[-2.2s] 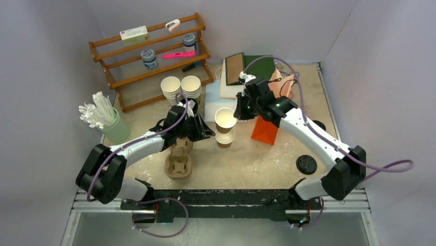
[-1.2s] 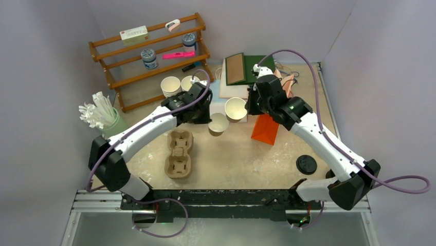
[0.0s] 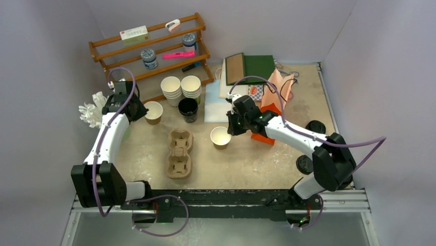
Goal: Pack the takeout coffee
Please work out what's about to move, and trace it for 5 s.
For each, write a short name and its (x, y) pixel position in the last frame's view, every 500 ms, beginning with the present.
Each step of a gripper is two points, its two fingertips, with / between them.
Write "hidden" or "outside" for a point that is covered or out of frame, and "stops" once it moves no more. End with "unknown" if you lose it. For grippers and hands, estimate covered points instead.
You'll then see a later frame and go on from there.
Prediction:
left gripper: (149, 110)/(144, 114) (151, 108)/(143, 114) (154, 106)/(142, 114) (176, 108)/(169, 118) (205, 115)/(206, 127) (211, 118)/(214, 132) (213, 117)/(216, 133) (215, 117)/(218, 133) stops
right gripper: (228, 132)/(232, 134) (226, 123)/(235, 126) (224, 114)/(237, 118) (242, 91)/(257, 96) (287, 89)/(300, 98) (303, 112)/(316, 122) (306, 119)/(316, 131) (312, 122)/(320, 133) (314, 126)/(323, 136) (318, 128)/(325, 139) (320, 130)/(327, 141)

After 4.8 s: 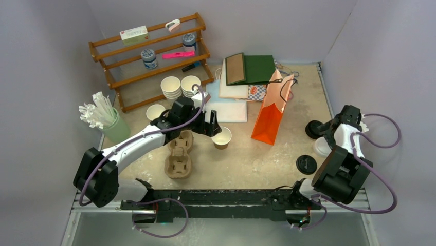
white cup lid: (325, 145) (325, 145) (325, 145) (323, 143) (320, 141) (318, 138) (316, 136) (313, 133) (304, 134) (277, 136) (252, 122)
right gripper: (320, 130)/(326, 141) (320, 131)/(328, 143) (320, 132)/(328, 144) (318, 131)/(326, 143) (316, 129)/(325, 141) (313, 127)/(324, 140) (311, 125)/(323, 139) (308, 123)/(321, 138) (299, 125)/(313, 139) (274, 131)/(287, 139) (247, 122)/(260, 126)

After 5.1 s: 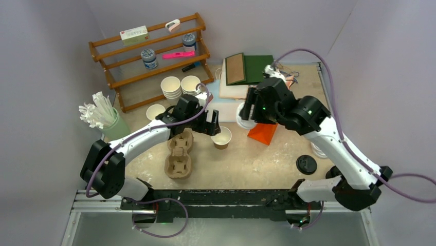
white cup lid: (246, 116) (233, 125) (221, 133) hidden (239, 127) (239, 127) (239, 126) (234, 119) (229, 111) (223, 104) (218, 96)
left gripper: (217, 115)/(219, 133) (208, 111)/(210, 126) (199, 107)/(202, 121) (201, 107)/(204, 121) (203, 107)/(208, 122) (204, 107)/(210, 124) (204, 107)/(210, 124) (203, 104)/(210, 122) (203, 100)/(211, 121) (202, 97)/(211, 119) (202, 93)/(212, 117)
right gripper: (241, 117)/(254, 121) (226, 125)/(240, 126) (212, 132)/(227, 129) (216, 128)/(233, 126) (228, 122)/(243, 122) (228, 122)/(242, 122) (227, 123)/(239, 124) (224, 115)/(234, 116) (222, 107)/(230, 108) (220, 98)/(226, 101) (218, 90)/(221, 93)

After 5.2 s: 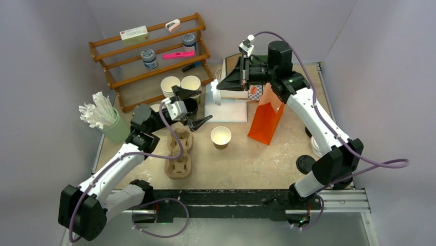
white cup lid: (216, 92) (216, 96) (217, 99) (216, 100) (215, 99) (217, 103) (226, 127) stops
left gripper: (202, 92)/(212, 116) (206, 90)/(215, 116) (211, 89)/(218, 115) (212, 87)/(218, 113) (212, 86)/(219, 111) (212, 86)/(219, 111) (208, 88)/(217, 109) (199, 90)/(209, 107) (195, 103)/(199, 112) (192, 108)/(193, 121) (194, 110)/(196, 122)
right gripper: (217, 86)/(219, 90) (217, 90)/(220, 93) (218, 95)/(221, 97) (217, 95)/(220, 97) (217, 94)/(219, 97) (217, 94)/(219, 97) (219, 95)/(221, 98) (222, 103)/(230, 104) (220, 119)/(234, 118) (221, 128)/(234, 127) (218, 130)/(232, 129)

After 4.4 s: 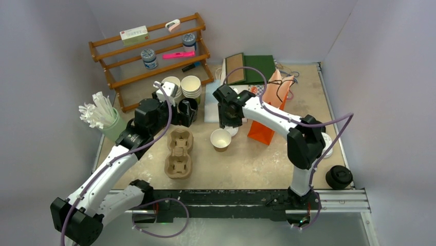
white cup lid: (230, 128) (230, 128) (230, 128) (230, 128) (230, 128) (231, 126) (231, 122) (227, 105) (217, 101) (213, 103) (211, 105)
left gripper: (191, 107)/(193, 121) (194, 109)/(195, 122) (196, 111)/(199, 123) (198, 112)/(203, 125) (198, 112)/(204, 127) (197, 112)/(203, 127) (196, 113)/(202, 126) (194, 111)/(203, 123) (197, 101)/(209, 120) (200, 96)/(212, 119) (201, 95)/(213, 119)
right gripper: (222, 127)/(235, 126) (219, 129)/(233, 129) (218, 127)/(232, 127) (219, 121)/(232, 123) (218, 116)/(232, 121) (220, 118)/(230, 121) (222, 117)/(229, 119) (221, 100)/(227, 103) (216, 96)/(220, 100) (213, 98)/(216, 101) (212, 100)/(214, 103)

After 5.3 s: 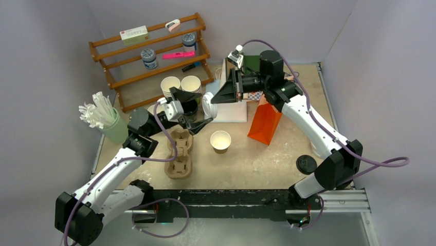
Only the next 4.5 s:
white cup lid: (209, 106) (209, 106) (208, 107) (208, 107) (207, 107) (206, 107) (206, 109) (210, 115) (217, 129) (220, 139)
left gripper: (202, 94)/(213, 119) (203, 95)/(213, 119) (203, 95)/(214, 119) (204, 95)/(214, 119) (203, 96)/(214, 118) (203, 98)/(213, 118) (204, 102)/(213, 120) (208, 108)/(216, 125) (219, 121)/(220, 138) (230, 125)/(224, 142)
right gripper: (211, 101)/(213, 104) (210, 101)/(212, 104) (209, 102)/(211, 105) (208, 102)/(211, 105) (208, 102)/(211, 105) (208, 103)/(211, 107) (212, 104)/(218, 109) (222, 102)/(234, 105) (233, 96)/(244, 100) (234, 95)/(245, 99)

